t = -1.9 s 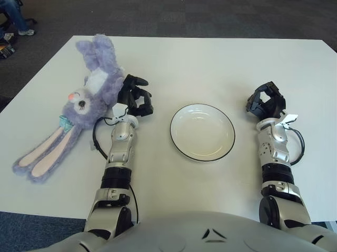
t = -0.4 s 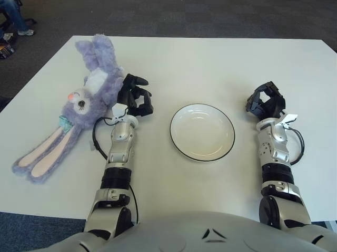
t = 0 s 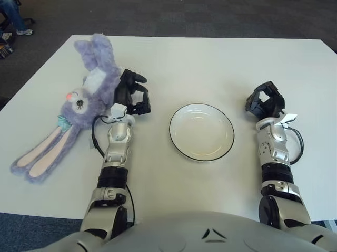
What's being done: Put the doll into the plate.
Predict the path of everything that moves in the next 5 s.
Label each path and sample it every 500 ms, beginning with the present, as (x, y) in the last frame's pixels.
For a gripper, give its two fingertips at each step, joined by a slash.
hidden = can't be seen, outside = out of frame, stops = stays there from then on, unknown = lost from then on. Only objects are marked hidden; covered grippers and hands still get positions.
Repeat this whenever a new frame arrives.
left gripper: (146, 90)/(147, 81) (143, 88)/(143, 76) (140, 87)/(138, 71) (138, 85)/(134, 65) (132, 83)/(128, 62) (120, 83)/(112, 58) (107, 84)/(90, 51) (101, 87)/(75, 46) (97, 92)/(70, 48) (97, 102)/(77, 59) (96, 111)/(86, 72)

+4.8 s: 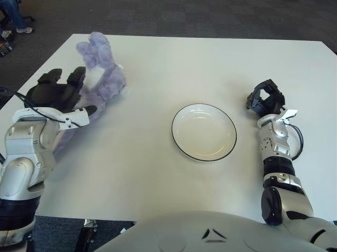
purple plush bunny: (78, 101) (78, 101) (78, 100) (77, 96) (77, 93) stops
left gripper: (96, 108)/(83, 67) (96, 115)/(90, 79) (97, 117)/(91, 82) (98, 110)/(83, 75) (99, 105)/(76, 68) (100, 104)/(76, 68) (103, 105)/(78, 70) (103, 106)/(81, 74) (100, 103)/(82, 75) (99, 103)/(83, 76) (98, 103)/(84, 78)

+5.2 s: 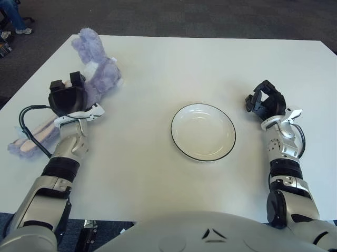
purple plush bunny: (77, 91) (84, 92) (90, 89) (100, 79) (114, 68) (128, 60) (141, 57) (166, 60) (182, 65) (190, 71) (198, 77)
left gripper: (98, 103)/(84, 78) (102, 105)/(89, 80) (107, 103)/(92, 79) (113, 99)/(99, 71) (122, 97)/(108, 65) (130, 96)/(116, 62) (138, 92)/(127, 55) (158, 90)/(156, 52) (170, 92)/(173, 56) (174, 97)/(181, 62) (179, 101)/(189, 68)

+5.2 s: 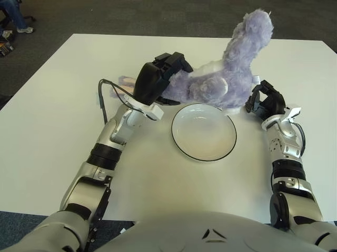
purple plush bunny: (201, 79) (199, 80) (199, 81) (196, 82) (191, 82) stops
left gripper: (181, 103)/(192, 71) (183, 105)/(192, 72) (187, 106)/(193, 69) (188, 107)/(194, 66) (189, 108)/(195, 64) (189, 109)/(196, 63) (188, 108)/(195, 63) (184, 103)/(186, 59) (175, 98)/(173, 54) (169, 97)/(168, 52) (168, 98)/(168, 52)

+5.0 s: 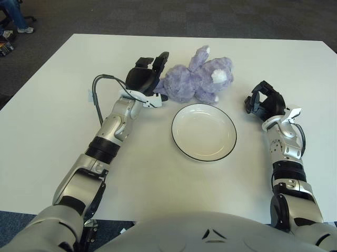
left gripper: (168, 98)/(168, 52) (172, 100)/(173, 56) (175, 101)/(178, 59) (179, 99)/(183, 56) (184, 100)/(189, 57) (187, 99)/(193, 57) (187, 100)/(192, 62) (186, 101)/(191, 65) (185, 101)/(189, 67) (184, 102)/(188, 68) (182, 100)/(187, 67)

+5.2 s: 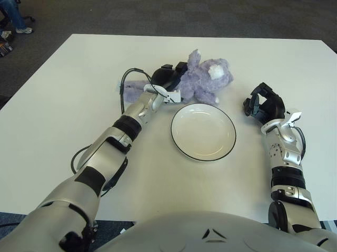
purple plush bunny: (188, 82) (188, 83) (188, 84) (190, 80) (192, 75) (195, 71) (198, 81) (201, 94) (205, 102) (208, 107) (208, 109)
left gripper: (182, 99)/(187, 67) (180, 99)/(186, 67) (179, 99)/(185, 67) (179, 97)/(185, 63) (179, 95)/(184, 58) (179, 92)/(183, 54) (178, 101)/(185, 62) (176, 112)/(187, 72) (178, 120)/(189, 80) (179, 125)/(191, 85) (179, 126)/(192, 86)

